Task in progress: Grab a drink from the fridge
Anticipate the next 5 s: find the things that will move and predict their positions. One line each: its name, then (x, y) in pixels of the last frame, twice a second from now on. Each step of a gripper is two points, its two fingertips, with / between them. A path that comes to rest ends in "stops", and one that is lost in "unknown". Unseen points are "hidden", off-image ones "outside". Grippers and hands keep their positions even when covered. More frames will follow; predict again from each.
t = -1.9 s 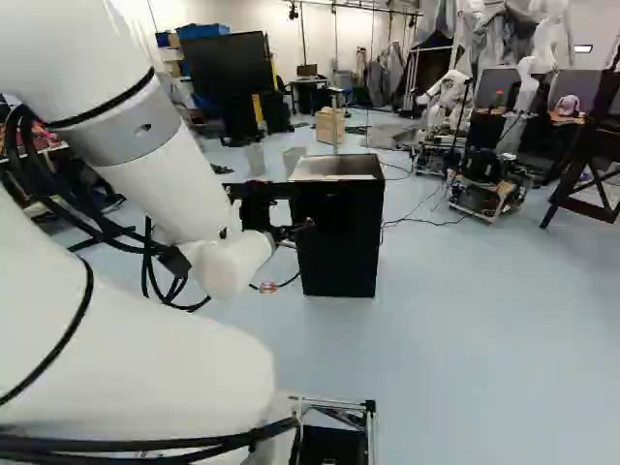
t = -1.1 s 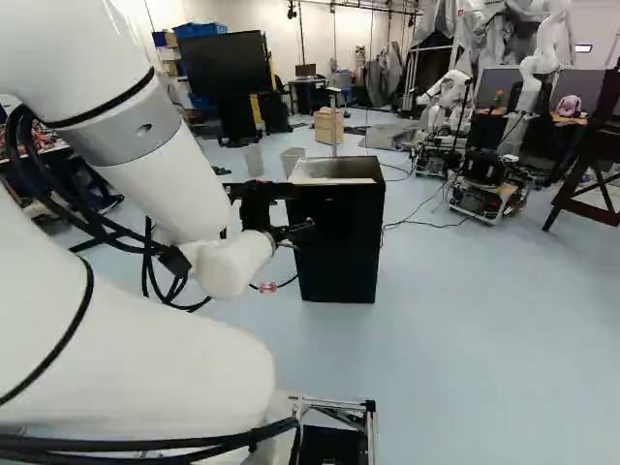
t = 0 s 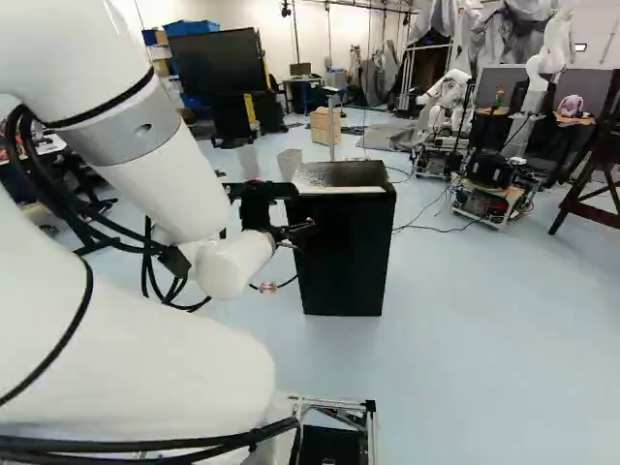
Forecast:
black mini fridge door: (342, 254) (347, 259) (353, 264) stops
gripper with orange fingertips: (311, 220)/(263, 213) (311, 220)/(263, 213) (311, 220)/(263, 213) (310, 219)/(263, 211) (309, 218)/(263, 208) (308, 216)/(264, 203) (307, 213)/(267, 200) (307, 212)/(269, 196) (302, 213)/(267, 196) (297, 217)/(265, 199) (294, 223)/(267, 203)

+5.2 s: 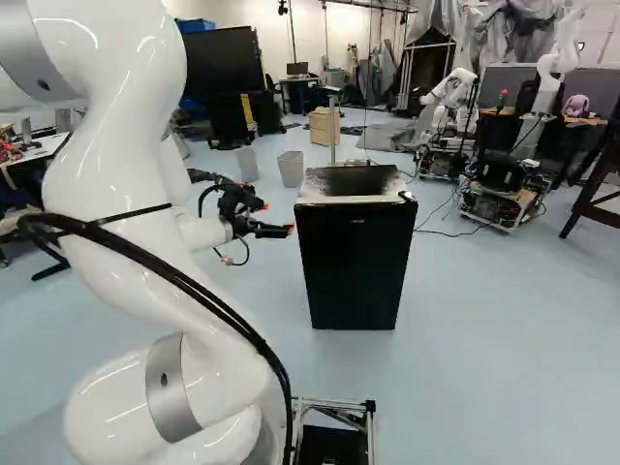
gripper with orange fingertips: (294, 225)/(268, 205) (302, 234)/(278, 214) (305, 239)/(283, 220) (306, 240)/(285, 220) (306, 238)/(285, 219) (305, 237)/(285, 217) (302, 233)/(281, 214) (302, 230)/(282, 211) (304, 228)/(285, 208) (306, 226)/(287, 205) (307, 225)/(288, 204)

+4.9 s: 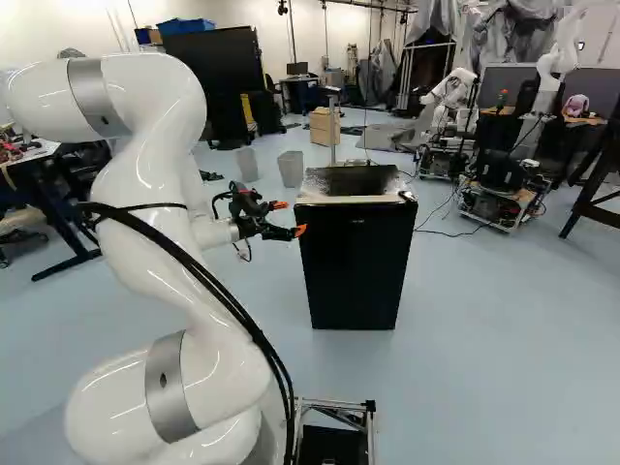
black mini fridge door: (355, 264) (355, 264) (355, 264) (355, 264) (355, 264) (356, 273) (360, 280) (364, 286) (366, 288) stops
gripper with orange fingertips: (307, 225)/(288, 204) (309, 225)/(291, 204) (311, 226)/(294, 204) (314, 227)/(296, 205) (315, 230)/(298, 207) (322, 239)/(307, 215) (331, 253)/(316, 226) (339, 267)/(324, 238) (343, 270)/(328, 240) (346, 269)/(333, 238) (355, 278)/(346, 244)

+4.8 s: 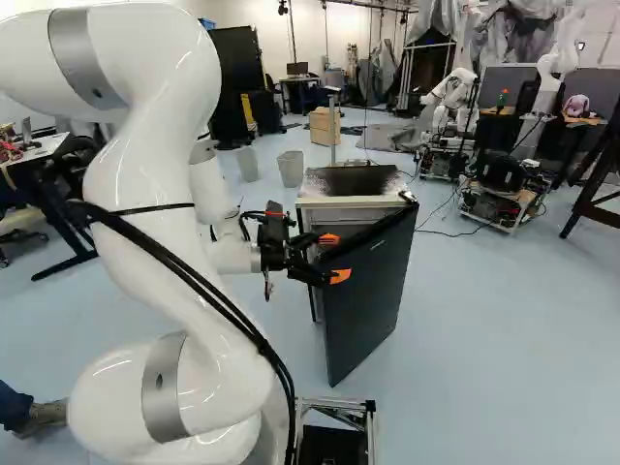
black mini fridge door: (366, 289) (374, 294) (383, 301) (392, 307) (405, 311) (421, 313) (434, 312) (447, 311) stops
red soda can: hidden hidden (384, 265) (389, 268) (400, 271) (411, 273) (422, 274) (433, 273) stops
gripper with orange fingertips: (351, 271)/(340, 239) (361, 288)/(355, 250) (372, 308)/(373, 265) (386, 320)/(394, 272) (403, 324)/(418, 276) (423, 325)/(445, 278) (444, 325)/(473, 278) (465, 325)/(501, 279) (470, 325)/(500, 278) (475, 312)/(483, 262) (470, 295)/(459, 247)

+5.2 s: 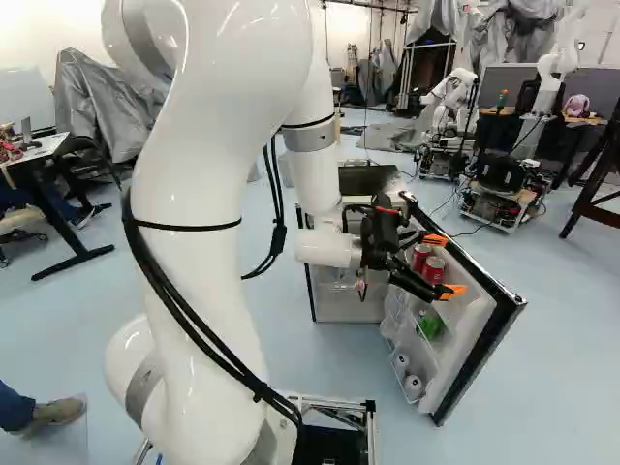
gripper with orange fingertips: (465, 288)/(448, 241) (457, 274)/(427, 234) (449, 264)/(411, 229) (441, 258)/(396, 228) (412, 257)/(364, 232) (382, 256)/(334, 236) (368, 253)/(321, 234) (375, 252)/(330, 231) (391, 255)/(348, 230) (407, 262)/(368, 233) (419, 271)/(386, 240)

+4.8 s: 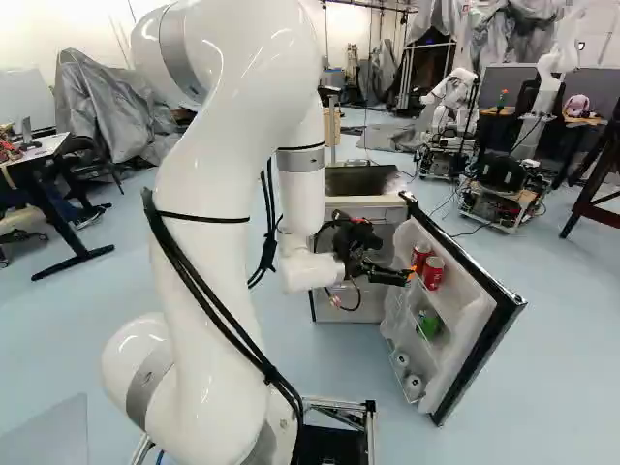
gripper with orange fingertips: (416, 268)/(381, 237) (424, 276)/(394, 244) (433, 283)/(407, 250) (442, 287)/(417, 253) (447, 289)/(423, 255) (449, 287)/(429, 258) (451, 283)/(435, 261) (452, 279)/(441, 264) (452, 277)/(443, 264) (451, 276)/(441, 262) (446, 278)/(437, 263)

